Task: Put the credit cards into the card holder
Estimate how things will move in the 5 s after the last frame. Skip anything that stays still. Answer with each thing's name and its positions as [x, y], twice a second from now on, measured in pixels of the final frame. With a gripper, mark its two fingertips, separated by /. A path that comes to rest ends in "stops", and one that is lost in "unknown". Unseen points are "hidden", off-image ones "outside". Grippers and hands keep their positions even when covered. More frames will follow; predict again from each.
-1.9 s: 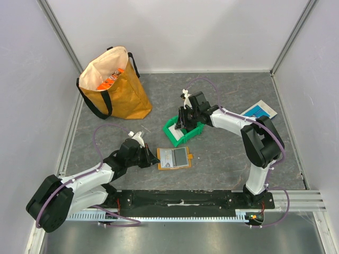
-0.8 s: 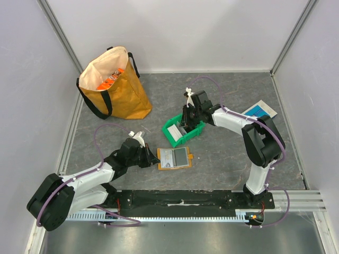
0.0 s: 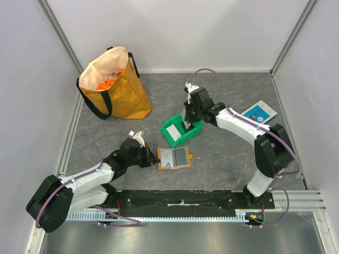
silver credit card: [185, 118] [180, 135] [166, 149] [165, 150] [165, 152] [164, 153] hidden hidden hidden hidden hidden
robot's right gripper: [186, 119]/[186, 119] [180, 135]/[180, 135] [164, 151]/[164, 151] [164, 151]/[164, 151] [164, 153]/[164, 153] [163, 154]/[163, 154] [160, 155]/[160, 155] [161, 157]/[161, 157] [164, 154]/[164, 154] [160, 154]/[160, 154] [160, 156]/[160, 156]

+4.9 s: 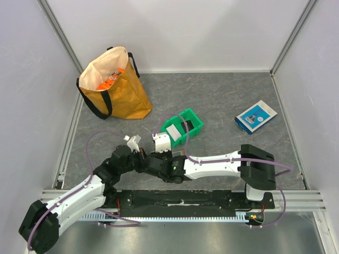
silver credit card: hidden hidden [175, 163] [174, 163] [174, 162] [173, 162] [172, 162] [171, 161] [170, 162] stops
robot's right gripper: [160, 156]/[160, 156] [166, 156]/[166, 156] [179, 158]/[179, 158] [170, 160]/[170, 160] [172, 164]/[172, 164] [169, 163]/[169, 163] [170, 161]/[170, 161] [168, 162]/[168, 162] [166, 162]/[166, 162] [163, 162]/[171, 162] [164, 160]/[173, 160]

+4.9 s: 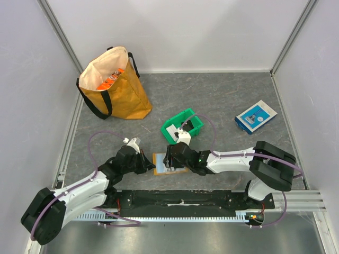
robot's right gripper: [164, 160]/[174, 160] [162, 162]/[169, 161] [161, 162]/[168, 161] [170, 123]/[183, 122] [168, 126]/[180, 124] [167, 130]/[179, 128] [167, 131]/[177, 129] [169, 130]/[176, 129] [172, 128]/[174, 128] [172, 128]/[176, 127] [170, 131]/[179, 130]

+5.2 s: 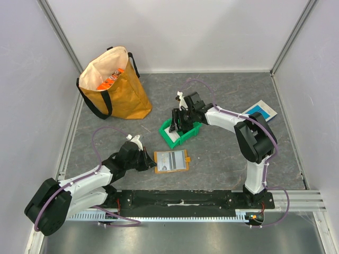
green plastic bin: [180, 130] [180, 130] [179, 130] [177, 132] [175, 133] [171, 134] [171, 134] [170, 135] stops
light grey credit card: [172, 134] [172, 133] [174, 132] [175, 131] [174, 131] [170, 133] [172, 132] [167, 135] [165, 136] stops
stack of white cards: [172, 134] [172, 134] [170, 135] [168, 137] [165, 138] [162, 139] stops
robot's right gripper: [171, 131]/[178, 130] [172, 130]/[175, 130] [174, 130]/[175, 130] [176, 129]/[176, 129] [175, 129]/[175, 129] [171, 131]/[171, 131] [172, 131]/[172, 131] [167, 133]/[167, 133] [165, 134]/[165, 134] stops

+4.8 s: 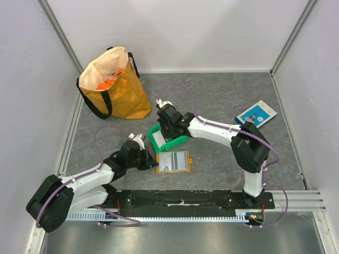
light grey credit card: [164, 137] [163, 137] [161, 138] [159, 139] [158, 139] [158, 140] [157, 140] [158, 138] [161, 136] [162, 134] [163, 132]
robot's right gripper: [164, 135]/[164, 135] [163, 135]/[164, 135] [165, 134]/[165, 134] [163, 135]/[163, 135] [155, 134]/[164, 132] [153, 138]/[162, 136] [154, 137]/[161, 136] [157, 136]/[159, 135] [161, 133]/[161, 133] [161, 135]/[161, 135] [163, 136]/[163, 136]

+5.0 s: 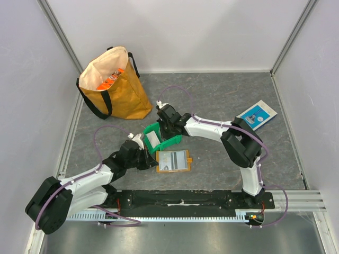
orange card holder: [173, 161] [174, 168] stops
light grey credit card: [163, 132] [169, 128] [174, 135] [178, 154] [175, 156] [174, 155] [174, 155] [172, 161] [170, 168] stops
robot's left gripper: [157, 163]/[157, 163] [158, 169]/[158, 169] [152, 168]/[158, 168] [157, 161]/[161, 161] [163, 155]/[165, 156] [169, 159]/[171, 159] [171, 157]/[171, 157] [167, 168]/[167, 168] [167, 170]/[167, 170] [167, 169]/[167, 169] [168, 167]/[168, 167]
robot's right gripper: [163, 136]/[163, 136] [170, 128]/[170, 128] [175, 135]/[175, 135] [178, 155]/[178, 155] [176, 156]/[176, 156] [174, 155]/[174, 155] [173, 156]/[173, 156] [186, 155]/[191, 155] [191, 164]/[194, 164] [188, 165]/[191, 164] [186, 165]/[189, 165]

